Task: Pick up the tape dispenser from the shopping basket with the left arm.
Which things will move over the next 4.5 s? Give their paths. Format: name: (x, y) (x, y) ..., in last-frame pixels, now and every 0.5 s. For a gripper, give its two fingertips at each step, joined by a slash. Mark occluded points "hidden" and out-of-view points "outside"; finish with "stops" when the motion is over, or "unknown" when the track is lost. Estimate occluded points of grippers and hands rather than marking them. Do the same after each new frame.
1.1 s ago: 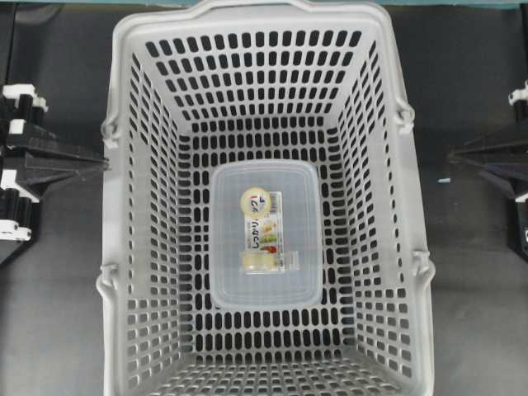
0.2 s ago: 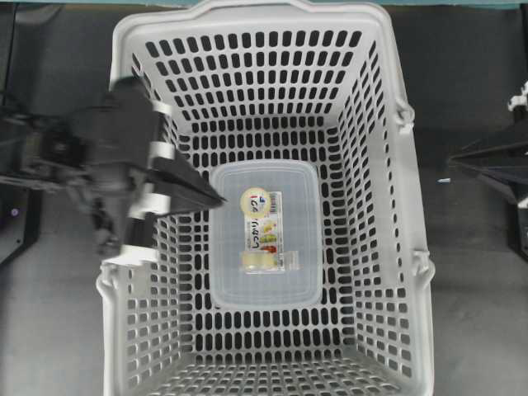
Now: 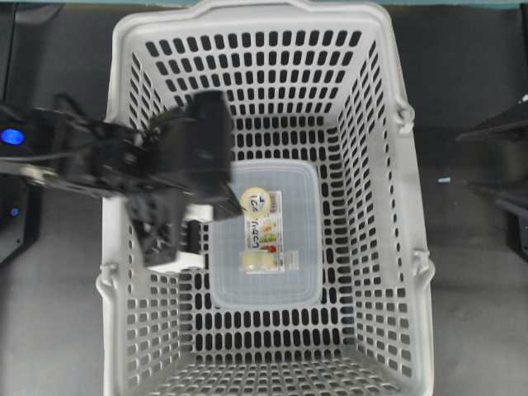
clear tape dispenser with yellowish tape: (269, 262) (269, 262) (269, 262) (263, 248) (258, 234) stops
left gripper: (242, 215)/(242, 209) (256, 273)/(250, 186) (269, 283)/(265, 213) (260, 266)/(257, 215) (252, 250)/(249, 217) stops
right gripper: (457, 137)/(466, 184) (476, 134)/(484, 190) (473, 137)/(482, 191) stops

